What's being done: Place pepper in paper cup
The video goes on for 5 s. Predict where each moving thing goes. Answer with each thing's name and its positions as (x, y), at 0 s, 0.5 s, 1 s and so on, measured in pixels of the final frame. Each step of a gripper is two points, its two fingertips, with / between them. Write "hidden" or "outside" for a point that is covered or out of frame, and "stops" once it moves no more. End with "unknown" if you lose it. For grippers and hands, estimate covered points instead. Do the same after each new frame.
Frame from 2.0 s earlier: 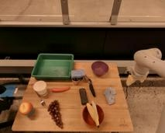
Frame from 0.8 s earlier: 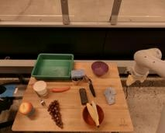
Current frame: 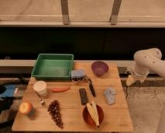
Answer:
robot's right gripper: (129, 84)/(143, 81) (126, 83)/(140, 79) (110, 80)/(122, 73) (93, 82)/(102, 73) (93, 83)/(102, 73) (88, 82)/(96, 71) (70, 82)/(76, 69) (61, 88)/(65, 74) (61, 88)/(65, 75) (58, 89)/(61, 77) (57, 90)/(60, 79)

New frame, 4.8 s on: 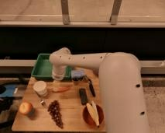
red chili pepper: (60, 90) (60, 90) (60, 90) (60, 91) (60, 92) (60, 92) (60, 93) (61, 91) (63, 87) (60, 80) (56, 73)
robot's right gripper: (57, 90)/(60, 79) (57, 90)/(60, 79) (56, 92)/(58, 81) (55, 94)/(58, 84) (55, 95)/(58, 88) (56, 94)/(57, 90) (56, 92)/(56, 92) (58, 90)/(58, 90) (60, 86)/(60, 85) (60, 79)/(60, 78) (52, 71)/(53, 70)

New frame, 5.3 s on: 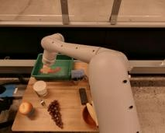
red chili pepper: (51, 71) (44, 72) (43, 73) (40, 76) (37, 80) (33, 82) (29, 85) (30, 86) (35, 86) (35, 86) (32, 86)
robot's right gripper: (48, 70)/(48, 69) (41, 71)/(41, 70) (40, 72)/(40, 71) (39, 75)/(39, 75) (35, 78)/(35, 77) (30, 81)/(30, 80) (26, 84)/(26, 83) (27, 85)/(27, 84) (32, 84)/(32, 83) (32, 84)/(32, 83) (28, 84)/(28, 83)

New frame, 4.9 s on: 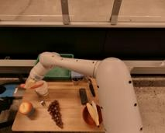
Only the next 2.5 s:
red chili pepper: (31, 86) (32, 85) (35, 86) (36, 85) (38, 84) (43, 84)
robot's right gripper: (29, 84)/(29, 83) (29, 83)/(29, 82) (32, 83)/(32, 82) (32, 86)/(34, 79) (32, 87)/(36, 76) (33, 87)/(37, 75)

